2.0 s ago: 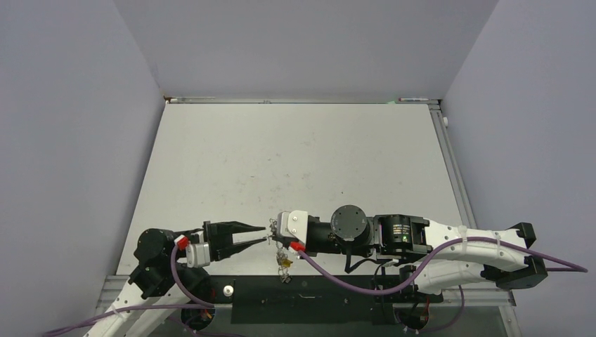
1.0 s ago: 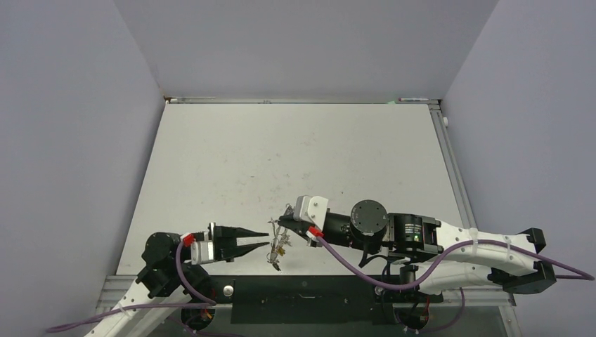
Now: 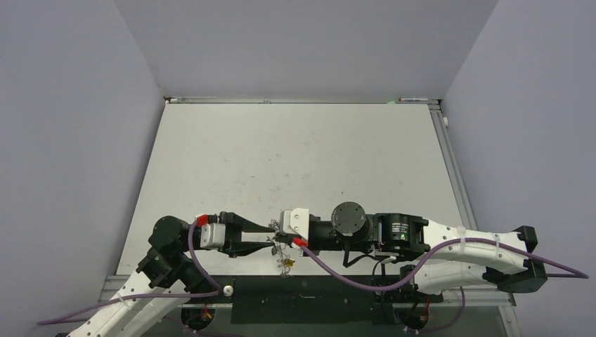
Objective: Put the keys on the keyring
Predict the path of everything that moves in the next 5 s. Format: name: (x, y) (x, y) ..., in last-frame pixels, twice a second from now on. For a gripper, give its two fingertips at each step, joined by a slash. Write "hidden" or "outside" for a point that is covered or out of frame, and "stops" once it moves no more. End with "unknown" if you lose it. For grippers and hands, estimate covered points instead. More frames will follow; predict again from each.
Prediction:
robot's right gripper: (276, 238)/(276, 237) (276, 237)/(276, 237) (275, 236)/(278, 216) (275, 233)/(277, 221) (275, 231)/(276, 224) (276, 232)/(276, 227) (276, 236)/(276, 236) (279, 234)/(279, 234) (279, 232)/(279, 232) (280, 228)/(280, 228) (278, 219)/(278, 219)

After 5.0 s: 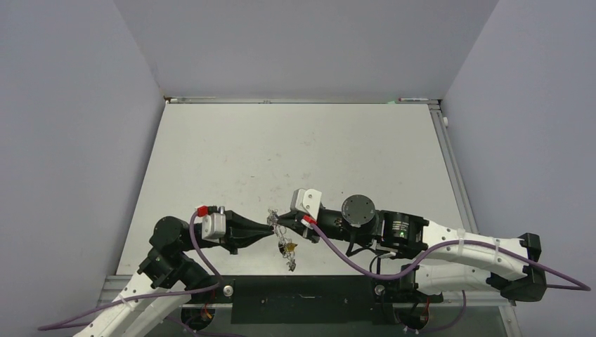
large metal keyring with keys: (281, 238) (274, 235) (271, 238) (270, 238) (269, 238) (268, 238) (270, 239) (273, 237) stops
robot's left gripper: (274, 230)/(274, 231) (259, 215)/(264, 238) (264, 217)/(266, 227) (265, 219)/(267, 228) (265, 221)/(266, 227) (265, 222)/(266, 226) (266, 224)/(266, 224) (268, 223)/(268, 223) (271, 228)/(271, 228) stops
robot's right gripper: (278, 219)/(278, 219) (274, 218)/(274, 218) (272, 223)/(272, 223) (270, 224)/(271, 224) (268, 224)/(268, 223) (266, 225)/(266, 224) (266, 229)/(267, 222) (268, 232)/(269, 212) (275, 235)/(274, 224) (273, 232)/(273, 225) (271, 229)/(271, 229)

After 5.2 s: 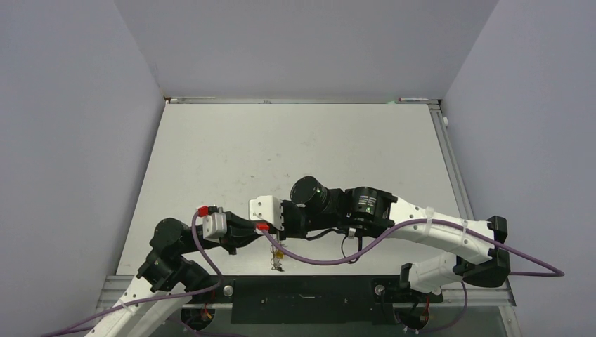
robot's left gripper: (272, 229)/(272, 229) (266, 218)/(269, 235) (264, 222)/(266, 233) (266, 225)/(267, 233) (267, 227)/(268, 236) (268, 231)/(268, 232) (268, 230)/(268, 230) (268, 229)/(268, 229) (264, 221)/(267, 234) (261, 217)/(266, 237) (264, 224)/(266, 235)

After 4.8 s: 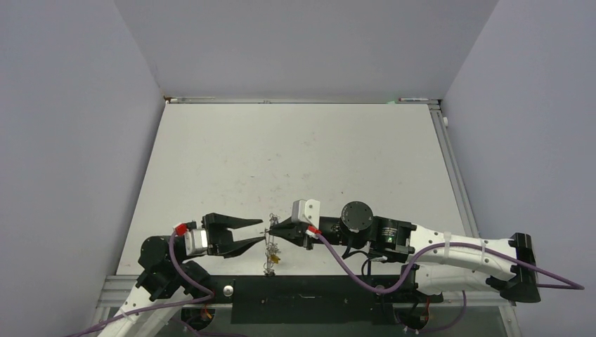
robot's right gripper: (270, 231)/(270, 231) (269, 231)/(269, 231) (267, 234)/(267, 233) (267, 236)/(267, 231) (269, 235)/(272, 211) (271, 237)/(271, 225) stops

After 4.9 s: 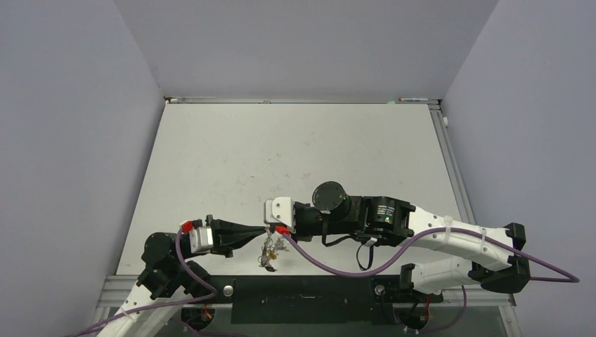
large metal keyring with keys: (273, 240) (270, 238) (270, 235) (270, 232) (270, 232) (271, 235) (276, 232) (274, 236) (272, 244) (271, 249) (264, 250)
robot's left gripper: (266, 229)/(266, 229) (266, 230)/(266, 230) (265, 228)/(265, 228) (264, 224)/(264, 224) (264, 224)/(264, 224) (258, 212)/(264, 231) (258, 212)/(264, 233) (252, 217)/(259, 239) (250, 217)/(255, 233) (257, 222)/(260, 238) (259, 226)/(261, 242)
robot's right gripper: (270, 229)/(270, 229) (269, 228)/(269, 227) (266, 223)/(266, 223) (267, 218)/(268, 218) (268, 221)/(268, 220) (270, 222)/(270, 222) (273, 220)/(274, 219) (274, 225)/(274, 224) (274, 232)/(274, 231) (269, 237)/(269, 237) (263, 239)/(263, 239)

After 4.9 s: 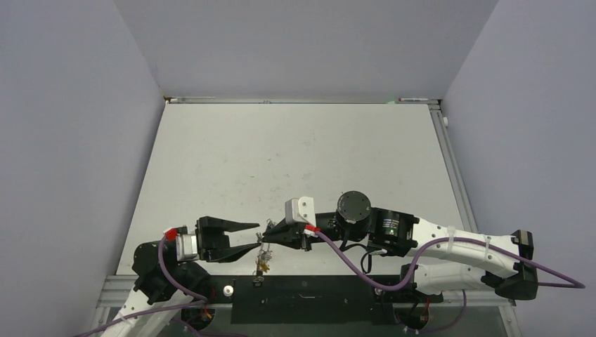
large metal keyring with keys: (264, 249) (263, 251) (265, 250) (266, 249) (268, 248) (265, 253) (255, 259) (245, 260) (238, 260) (244, 248) (258, 215)
robot's left gripper: (259, 227)/(261, 241) (261, 221)/(264, 246) (263, 227)/(265, 243) (267, 233)/(267, 240) (265, 230)/(265, 230) (265, 230)/(265, 230) (264, 222)/(264, 222) (237, 187)/(255, 201) (198, 182)/(225, 187) stops
robot's right gripper: (263, 239)/(263, 238) (263, 240)/(263, 239) (264, 239)/(264, 238) (262, 237)/(262, 236) (264, 236)/(264, 236) (278, 240)/(279, 229) (283, 239)/(286, 221) (270, 236)/(277, 224) (228, 254)/(234, 247) (236, 241)/(242, 236) (258, 205)/(265, 201)

